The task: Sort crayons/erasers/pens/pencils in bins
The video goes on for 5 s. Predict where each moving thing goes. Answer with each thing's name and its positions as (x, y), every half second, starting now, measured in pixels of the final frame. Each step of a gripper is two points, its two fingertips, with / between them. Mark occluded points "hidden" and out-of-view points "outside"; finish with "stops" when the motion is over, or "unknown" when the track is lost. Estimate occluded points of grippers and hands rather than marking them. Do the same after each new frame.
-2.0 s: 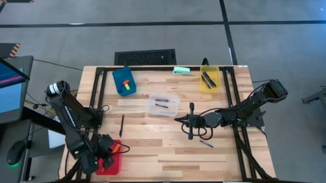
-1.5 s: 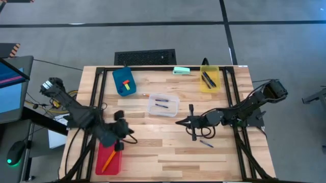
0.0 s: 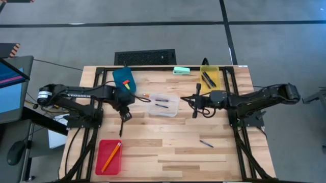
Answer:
black pen: (122, 126) (122, 126) (122, 126) (120, 125) (117, 125) (115, 125) (116, 125) (116, 125) (115, 125) (120, 120) (128, 111)
robot's left gripper: (128, 110)/(128, 112) (120, 115)/(124, 118) (118, 117)/(122, 119) (120, 117)/(123, 119) (120, 117)/(122, 118) (122, 117)/(123, 117) (122, 117)/(124, 119) (121, 119)/(123, 121) (118, 120)/(120, 122) (118, 119)/(118, 120) (125, 111)/(126, 111)
robot's right gripper: (181, 99)/(181, 99) (181, 96)/(181, 96) (181, 95)/(181, 95) (181, 95)/(181, 94) stops

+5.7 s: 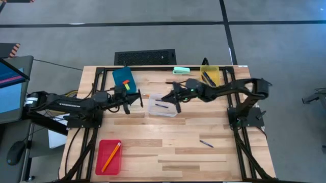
black pen: (141, 98) (142, 98) (144, 97) (146, 97) (147, 97) (155, 90) (196, 82) (207, 81) stops
robot's left gripper: (140, 94)/(140, 94) (145, 93)/(145, 93) (146, 93)/(146, 94) (147, 93)/(147, 93) (147, 93)/(147, 93) (144, 90)/(144, 94) (143, 88)/(144, 90) stops
robot's right gripper: (163, 99)/(163, 98) (149, 105)/(148, 99) (146, 101)/(146, 96) (145, 98)/(145, 95) (145, 97)/(145, 96) (151, 93)/(151, 91) (184, 77)/(185, 76) (207, 75)/(208, 74) (208, 80)/(209, 80) (207, 78)/(211, 75) (190, 91)/(190, 90)

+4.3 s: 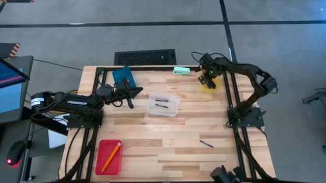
robot's right gripper: (208, 78)/(211, 76) (199, 83)/(200, 82) (187, 106)/(187, 106) (204, 133)/(204, 132) (207, 145)/(209, 142) (207, 146)/(209, 142) (206, 145)/(207, 142) (205, 145)/(207, 142) (206, 144)/(206, 143) (200, 139)/(200, 139) (182, 116)/(183, 115)

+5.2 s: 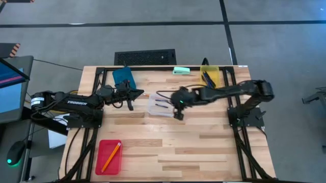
robot's left gripper: (144, 91)/(144, 91) (144, 91)/(144, 91) (144, 91)/(144, 91) (146, 91)/(146, 91) (147, 89)/(147, 89) (146, 93)/(146, 93) (148, 92)/(148, 95) (147, 93)/(147, 96) (147, 96)/(147, 97) (147, 96)/(147, 96) (143, 94)/(143, 94)
robot's right gripper: (174, 107)/(175, 106) (164, 103)/(164, 102) (164, 107)/(164, 104) (170, 106)/(170, 105) (178, 105)/(178, 105) (179, 108)/(179, 108) stops

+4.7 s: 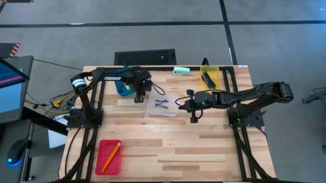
robot's right gripper: (179, 109)/(179, 108) (178, 104)/(178, 103) (177, 99)/(177, 95) stops

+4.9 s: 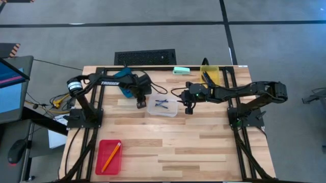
robot's left gripper: (144, 100)/(144, 100) (144, 100)/(145, 103) (142, 103)/(143, 104) (142, 103)/(143, 103) (139, 102)/(139, 102) (137, 108)/(137, 108) (142, 103)/(143, 106) (140, 103)/(141, 105) (140, 106)/(140, 106) (136, 110)/(136, 110) (132, 118)/(132, 118)

